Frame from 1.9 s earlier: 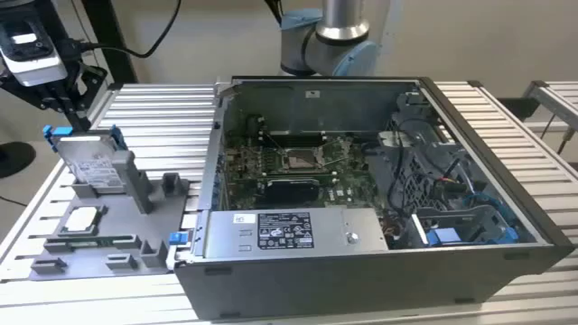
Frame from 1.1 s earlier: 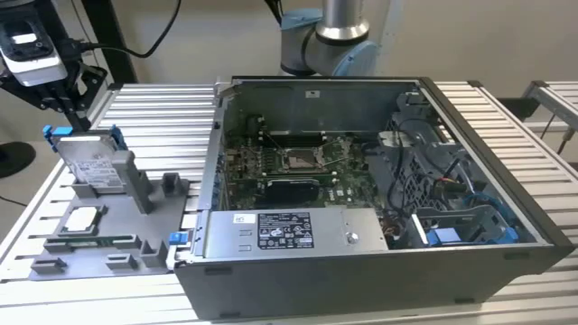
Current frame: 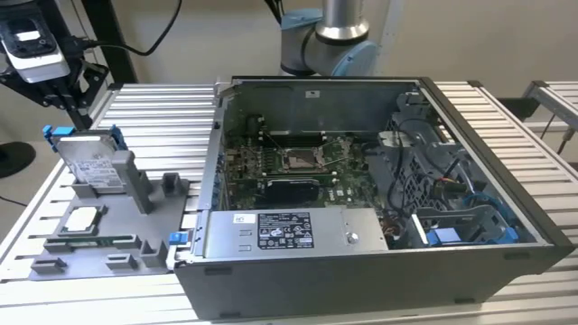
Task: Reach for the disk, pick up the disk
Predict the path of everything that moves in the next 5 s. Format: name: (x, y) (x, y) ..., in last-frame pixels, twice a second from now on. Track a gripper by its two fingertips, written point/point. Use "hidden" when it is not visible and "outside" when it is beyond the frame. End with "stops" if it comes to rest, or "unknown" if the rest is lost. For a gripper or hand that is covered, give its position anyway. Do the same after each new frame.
gripper: (89, 125)/(89, 125) (83, 120)/(83, 120) (70, 119)/(70, 119) (59, 118)/(59, 118) (54, 117)/(54, 117) stops

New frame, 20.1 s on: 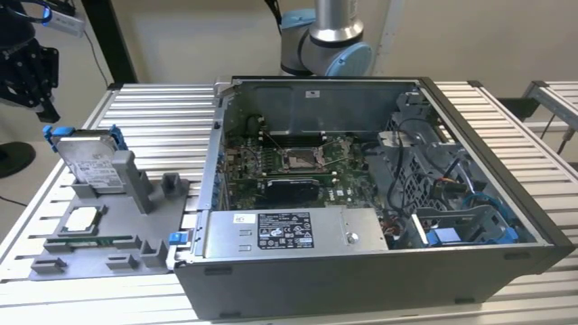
gripper: (52, 121)/(52, 121) (52, 121)/(52, 121) (52, 121)/(52, 121) (52, 121)/(52, 121) (52, 121)/(52, 121) (52, 121)/(52, 121) (62, 98)/(32, 133) (62, 98)/(32, 133) (63, 100)/(34, 135) (66, 104)/(38, 140) (67, 106)/(39, 141)

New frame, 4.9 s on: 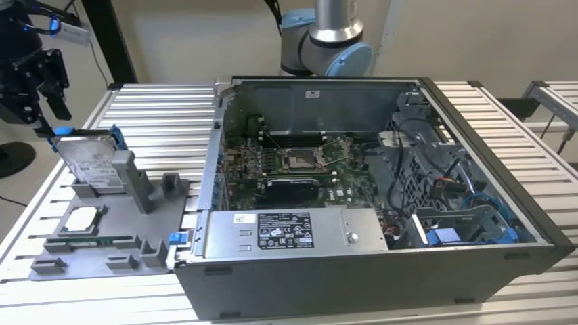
gripper: (67, 105)/(39, 141) (67, 106)/(39, 141) (67, 106)/(39, 141) (69, 106)/(41, 141) (72, 106)/(46, 141) (74, 110)/(48, 144) (76, 114)/(51, 148) (79, 118)/(54, 153) (81, 122)/(56, 157) (83, 127)/(59, 161) (85, 131)/(62, 165)

